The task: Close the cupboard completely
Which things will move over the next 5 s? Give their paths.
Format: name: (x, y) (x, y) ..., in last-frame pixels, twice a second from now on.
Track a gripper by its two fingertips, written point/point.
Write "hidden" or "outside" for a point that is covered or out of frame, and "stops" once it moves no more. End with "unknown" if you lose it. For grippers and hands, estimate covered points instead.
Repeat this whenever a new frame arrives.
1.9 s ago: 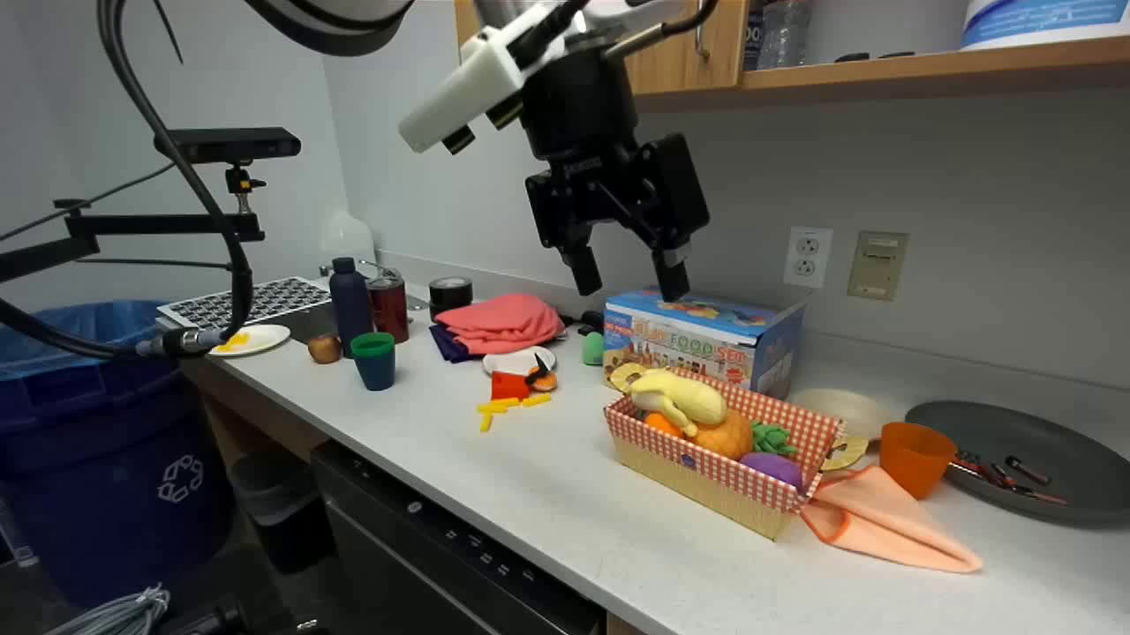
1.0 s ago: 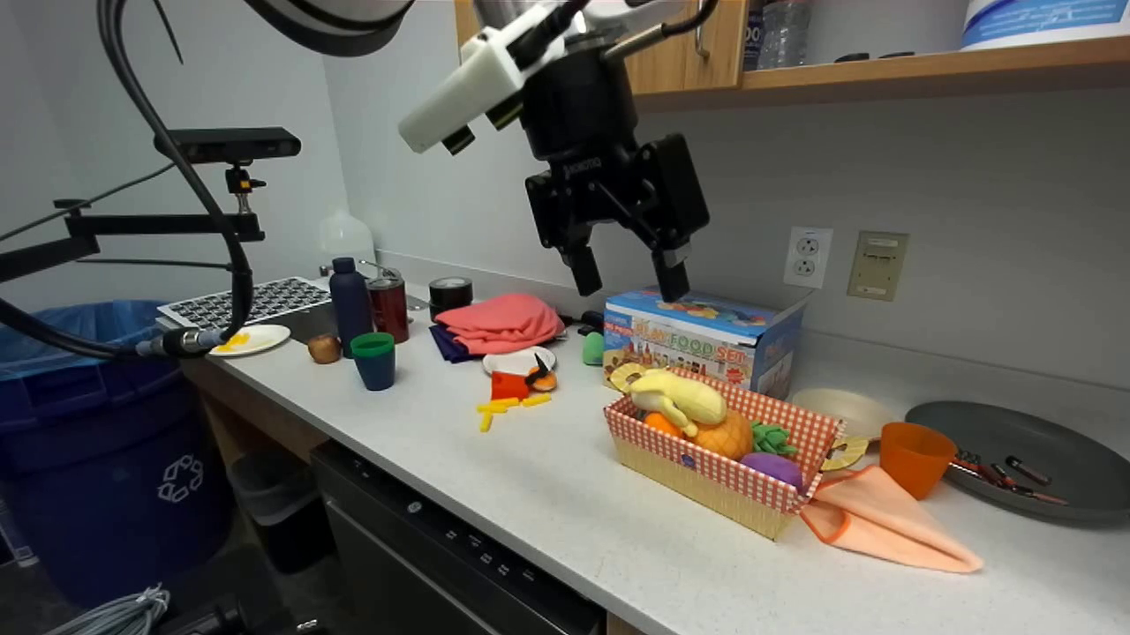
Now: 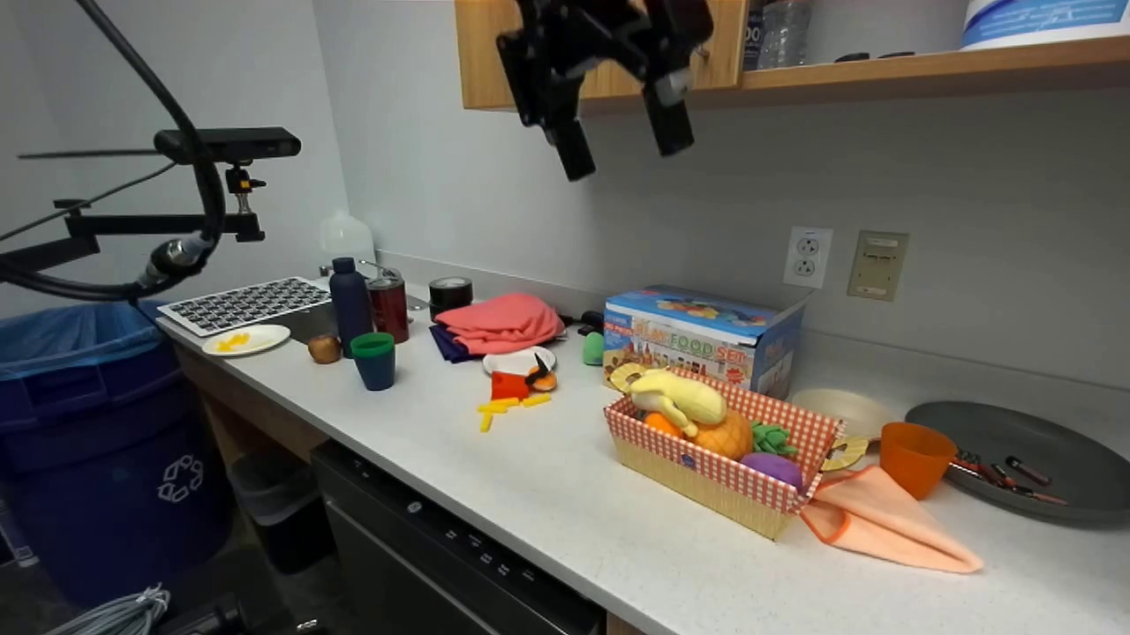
black robot gripper: (581, 175)/(676, 148) (584, 137)/(679, 94) (588, 99)/(682, 40) (600, 71)/(695, 2) (611, 68)/(706, 0) (613, 69)/(709, 0) (631, 99)/(732, 38) (657, 144)/(764, 96) (672, 156)/(780, 111) (702, 110)/(806, 66) (736, 43)/(834, 0)

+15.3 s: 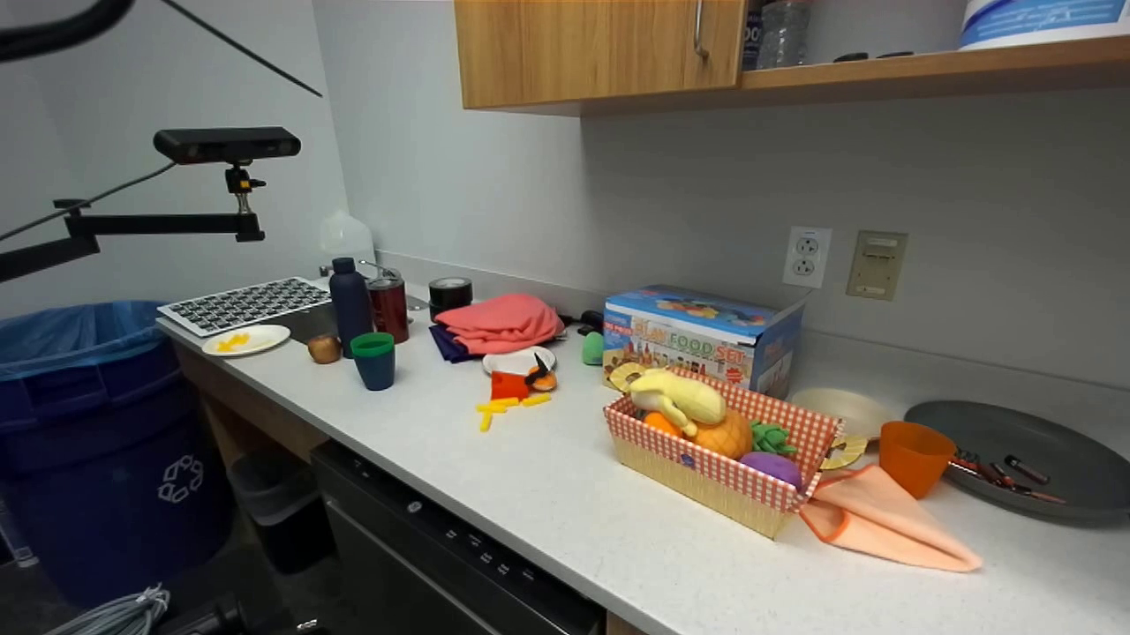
wooden cupboard door: hidden hidden hidden hidden hidden hidden (1102, 2) (974, 11) (935, 22) (927, 28) (928, 32)

